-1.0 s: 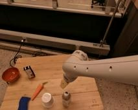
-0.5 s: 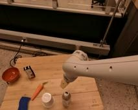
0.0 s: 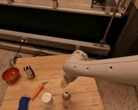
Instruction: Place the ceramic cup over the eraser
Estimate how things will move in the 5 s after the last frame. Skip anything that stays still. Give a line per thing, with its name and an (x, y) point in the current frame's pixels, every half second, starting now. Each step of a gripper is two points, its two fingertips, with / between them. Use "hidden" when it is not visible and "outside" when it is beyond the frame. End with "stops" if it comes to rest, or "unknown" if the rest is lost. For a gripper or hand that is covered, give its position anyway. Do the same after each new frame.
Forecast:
white cup: (48, 100) (48, 100) (48, 100) (48, 100) (48, 100) (48, 100) (48, 100) (46, 96) (42, 76) (29, 69) (22, 66)
robot's right gripper: (62, 86)/(73, 73) (62, 86)/(73, 73) (61, 86)/(72, 74) (47, 95)/(55, 77) (41, 109)/(47, 89) (42, 105)/(48, 87) (44, 102)/(47, 92) (43, 94)/(44, 93) (39, 72)/(39, 71) (25, 65)/(25, 64) (18, 63)/(18, 62)

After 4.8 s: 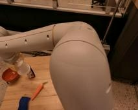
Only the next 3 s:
white cup: (23, 67) (22, 64) (26, 65) (28, 69) (29, 73) (30, 72) (30, 72)
robot's right gripper: (18, 64)/(19, 63) (18, 61)/(19, 60) (22, 61)/(23, 60) (24, 65)/(25, 65) (24, 72)/(27, 66) (23, 77)/(30, 63) (22, 75)/(30, 62)

